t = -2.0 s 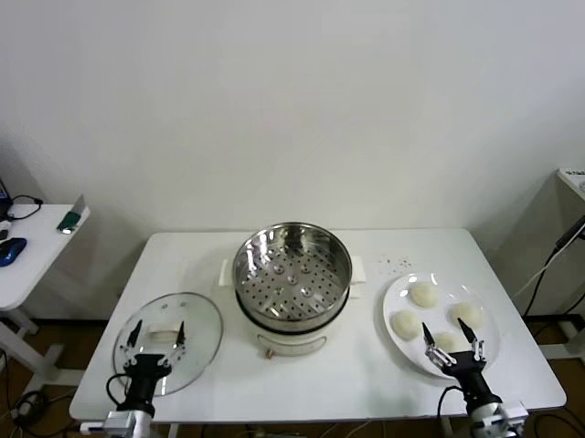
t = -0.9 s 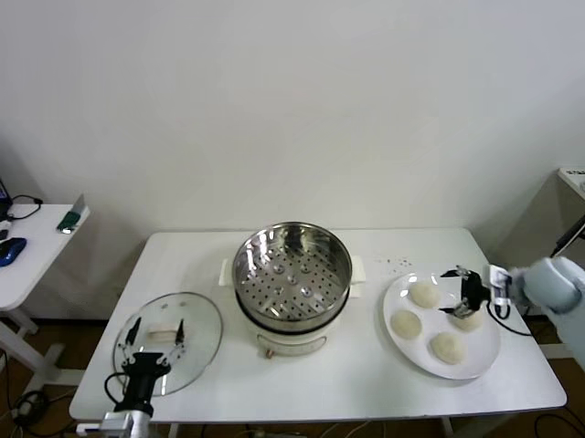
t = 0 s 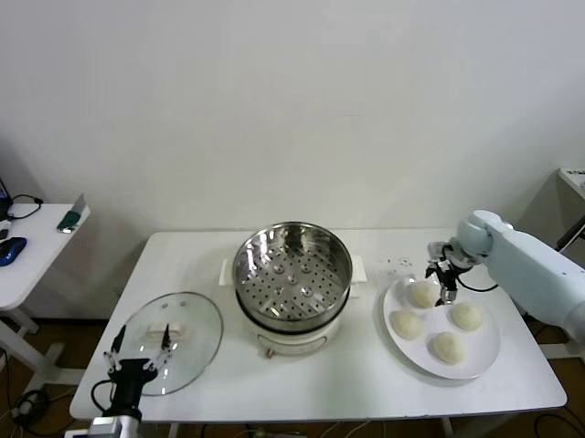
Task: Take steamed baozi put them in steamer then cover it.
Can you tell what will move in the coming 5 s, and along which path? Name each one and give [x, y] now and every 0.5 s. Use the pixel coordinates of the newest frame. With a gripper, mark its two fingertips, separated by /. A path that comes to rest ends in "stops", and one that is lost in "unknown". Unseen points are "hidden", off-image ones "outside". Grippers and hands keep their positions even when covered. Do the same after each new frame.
white baozi: [423, 294] [423, 294] [416, 286] [390, 249] [364, 211] [319, 217] [298, 248] [292, 257] stops
robot's right gripper: [428, 279]/[437, 308] [423, 282]/[433, 309] [423, 283]/[431, 305] [405, 250]/[420, 271] [349, 200]/[375, 214] [297, 223]/[326, 230] [283, 253]/[310, 255] [281, 253]/[313, 256] [305, 215]/[335, 233] [383, 245]/[395, 277] [409, 296]/[418, 329]

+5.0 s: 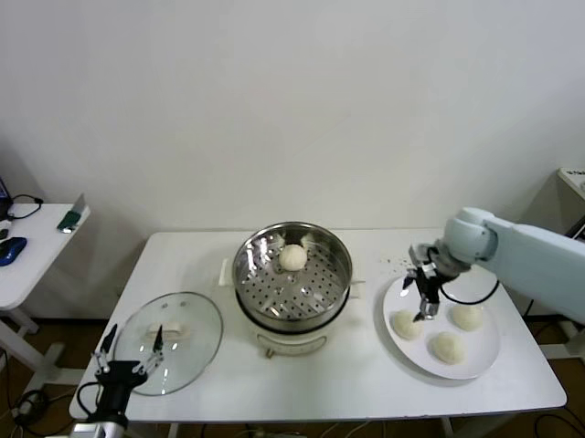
white baozi: [406, 324] [406, 324] [406, 324] [407, 319] [391, 273] [345, 221] [289, 242] [270, 275] [265, 283] stops
robot's left gripper: [115, 324]/[159, 325] [116, 330]/[160, 331] [115, 333]/[159, 333] [114, 334]/[158, 334] [120, 332]/[164, 333] [129, 332]/[172, 335] [129, 334]/[172, 336] [124, 336]/[167, 338] [122, 337]/[166, 339] [124, 337]/[167, 339] [128, 333]/[171, 336]
robot's right gripper: [409, 296]/[418, 329] [411, 310]/[418, 342] [405, 311]/[410, 342] [408, 311]/[412, 334] [395, 251]/[398, 274] [335, 207]/[337, 231] [284, 241]/[287, 264] [269, 268]/[272, 291] [268, 269]/[273, 300] [312, 243]/[320, 274] [398, 276]/[408, 310]

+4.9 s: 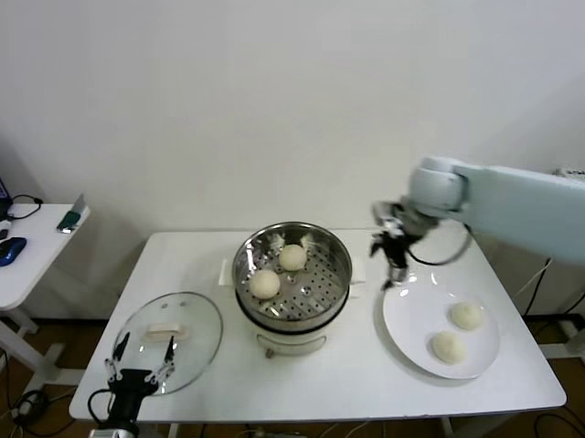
white baozi: [448, 347] [448, 347] [448, 347] [442, 330] [432, 302] [421, 275] [353, 258] [309, 269] [300, 295] [301, 299] [302, 300]
robot's left gripper: [127, 332]/[170, 335] [127, 335]/[169, 338] [128, 339]/[170, 342] [127, 341]/[169, 344] [124, 344]/[167, 346] [126, 343]/[169, 346] [129, 343]/[172, 346] [129, 346]/[172, 349] [129, 344]/[171, 348] [127, 345]/[170, 348] [127, 339]/[170, 343]
robot's right gripper: [383, 264]/[393, 298] [434, 314]/[446, 349] [452, 332]/[464, 367] [445, 333]/[457, 366] [446, 333]/[456, 359] [408, 262]/[428, 283] [332, 232]/[361, 242] [291, 273]/[321, 274] [288, 301]/[320, 299] [286, 290]/[323, 289] [316, 236]/[348, 254]

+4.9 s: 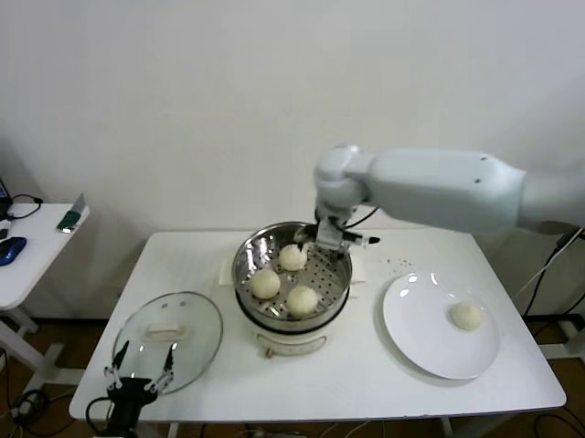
white baozi: [466, 316] [466, 316] [466, 316] [466, 316] [463, 316] [463, 314] [423, 261] [384, 222] [347, 243] [319, 263] [321, 270]
robot's left gripper: [127, 341]/[170, 345] [130, 336]/[173, 341] [129, 341]/[173, 345] [131, 348]/[174, 352] [131, 351]/[175, 355] [132, 349]/[175, 352] [139, 345]/[181, 349] [160, 327]/[201, 332] [164, 321]/[205, 327] stops
robot's right gripper: [307, 248]/[341, 260] [383, 231]/[397, 263] [445, 281]/[453, 314] [474, 299]/[484, 331] [465, 302]/[476, 332] [466, 305]/[475, 329] [438, 261]/[444, 283] [376, 205]/[380, 228] [321, 220]/[325, 243] [323, 253]/[327, 277] [324, 259]/[329, 285]

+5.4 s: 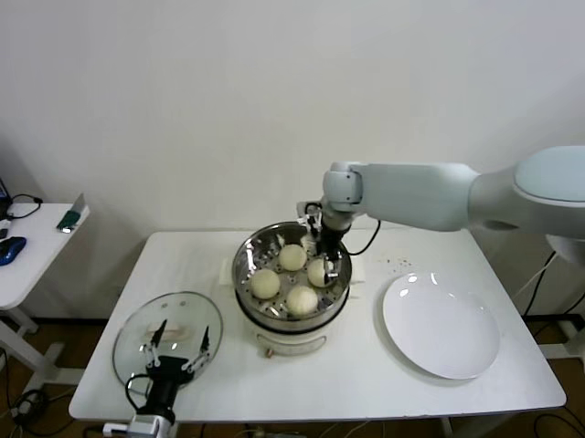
glass lid with white handle: [168, 343] [168, 343] [168, 343] [168, 343] [168, 343] [168, 343] [169, 342] [170, 339] [166, 336] [158, 333] [130, 310]
robot's left gripper: [165, 320]/[206, 326] [164, 317]/[204, 323] [162, 311]/[203, 317] [160, 306]/[202, 313] [159, 302]/[195, 319] [177, 311]/[186, 335] [167, 309]/[167, 332] [166, 296]/[168, 318] [168, 299]/[171, 312] [163, 303]/[164, 305] [132, 281]/[133, 283]
robot's right gripper: [323, 255]/[329, 284] [325, 227]/[332, 257] [320, 204]/[317, 238] [346, 185]/[327, 215] [408, 193]/[376, 209] [466, 234]/[428, 240] [500, 256]/[459, 258] [507, 268]/[467, 270] [513, 275]/[471, 276] [516, 273]/[474, 275] [511, 272]/[470, 274]

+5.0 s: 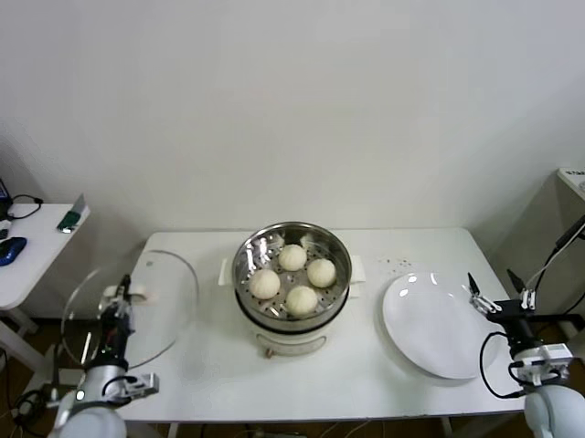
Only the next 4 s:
glass lid with white handle: [130, 310] [149, 266] [210, 259] [264, 263] [297, 263] [292, 269] stops
robot's left gripper: [132, 281]/[133, 283] [132, 233]/[134, 235] [203, 218]/[205, 220] [260, 226]/[261, 229] [293, 227]/[293, 230] [292, 232]/[292, 234] [293, 235]/[293, 238] [291, 236]/[292, 249] [273, 232]/[281, 260]
robot's right gripper: [511, 272]/[470, 274] [489, 271]/[452, 276] [468, 265]/[432, 270] [464, 266]/[429, 272] [464, 268]/[429, 274] [468, 271]/[433, 276] stops

